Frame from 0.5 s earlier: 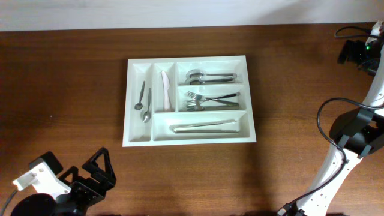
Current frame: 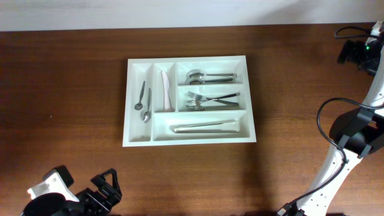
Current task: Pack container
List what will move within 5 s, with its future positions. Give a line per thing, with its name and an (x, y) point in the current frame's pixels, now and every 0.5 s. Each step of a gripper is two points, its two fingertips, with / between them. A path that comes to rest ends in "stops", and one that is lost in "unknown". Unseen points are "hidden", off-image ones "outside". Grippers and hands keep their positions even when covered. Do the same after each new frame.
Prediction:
robot's left gripper: (87, 190)/(113, 169) (67, 176)/(99, 157) (52, 184)/(92, 172) (69, 146)/(111, 145) (88, 136)/(124, 137) (95, 136)/(128, 137) stops
robot's right gripper: (340, 60)/(368, 71) (340, 60)/(368, 71) (340, 60)/(368, 71) (340, 60)/(368, 71) (340, 60)/(368, 71) (340, 60)/(368, 71) (340, 60)/(368, 71) (340, 60)/(368, 71) (340, 60)/(368, 71) (340, 60)/(368, 71) (338, 20)/(371, 27)

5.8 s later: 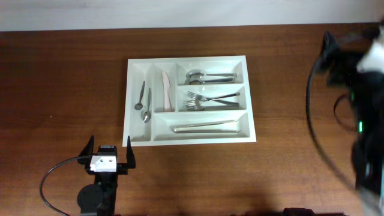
robot's right gripper: (326, 36)/(375, 37) (291, 109)/(336, 97) (277, 135)/(319, 120) (278, 131)/(319, 120) (274, 129)/(311, 120) (276, 127)/(312, 121) (269, 131)/(301, 126) (268, 133)/(299, 130) stops

